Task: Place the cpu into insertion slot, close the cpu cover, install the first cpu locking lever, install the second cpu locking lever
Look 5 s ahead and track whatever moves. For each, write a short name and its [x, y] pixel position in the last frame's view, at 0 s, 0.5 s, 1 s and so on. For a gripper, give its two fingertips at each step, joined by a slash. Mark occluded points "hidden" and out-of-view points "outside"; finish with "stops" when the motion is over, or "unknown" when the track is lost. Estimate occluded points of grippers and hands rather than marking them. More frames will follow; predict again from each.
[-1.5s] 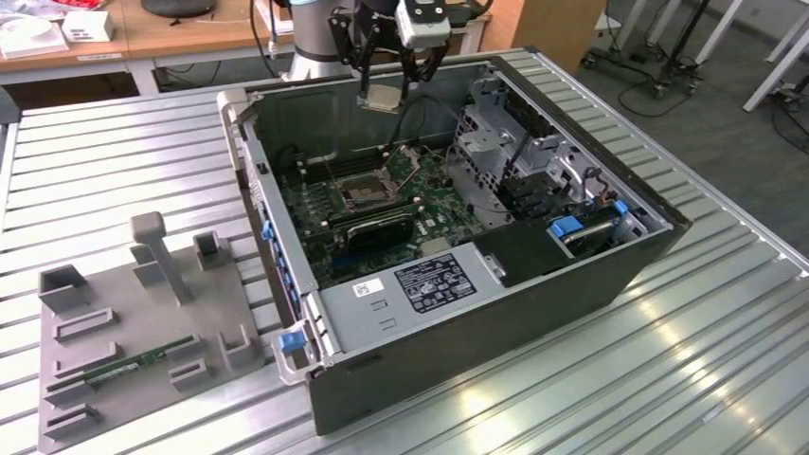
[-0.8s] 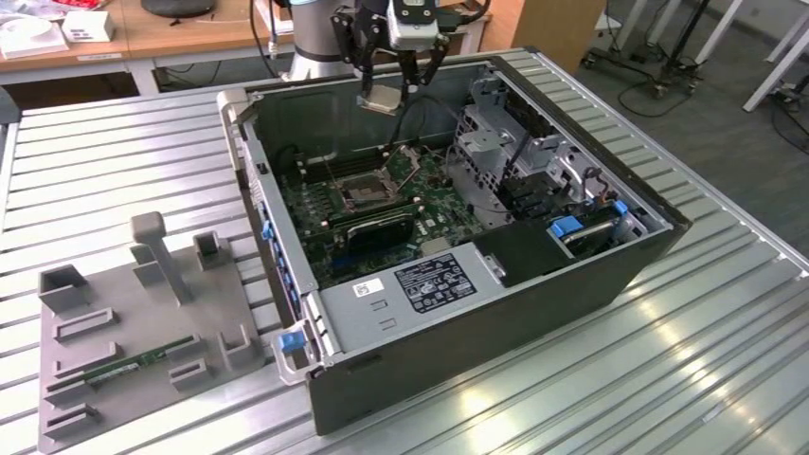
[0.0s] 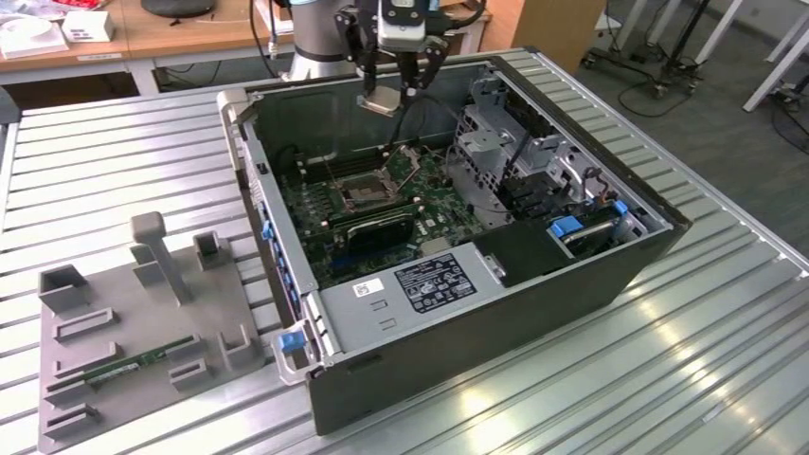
gripper: [403, 116]/[373, 105] [403, 118]/[375, 105] [403, 120]/[376, 105] [403, 122]/[378, 106] [403, 124]/[380, 107] [402, 126]/[381, 108] [402, 128]/[383, 110] [401, 131]/[385, 111] stops

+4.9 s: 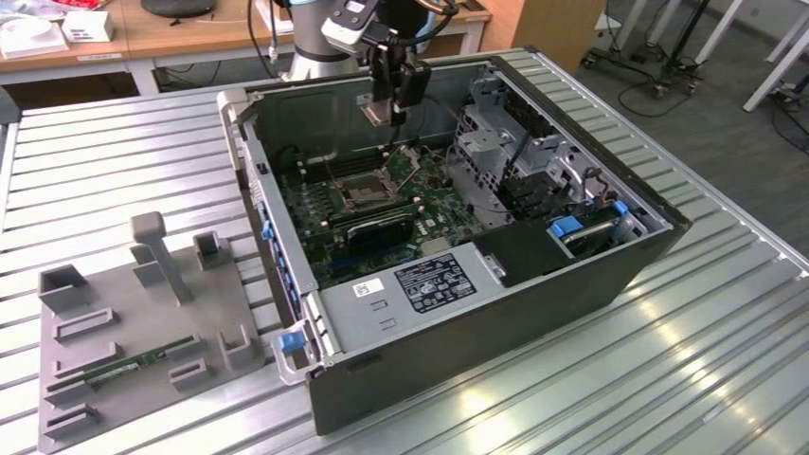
silver CPU chip: [377, 110] [377, 111] [376, 114] [375, 119] [375, 126] [375, 131] [374, 136] [374, 140] stops
gripper: [398, 133]/[383, 113] [395, 134]/[381, 114] [394, 135]/[380, 115] [393, 140]/[379, 120] [392, 145]/[378, 125] [392, 150]/[378, 130] [392, 155]/[378, 135] [391, 159]/[378, 139] stops

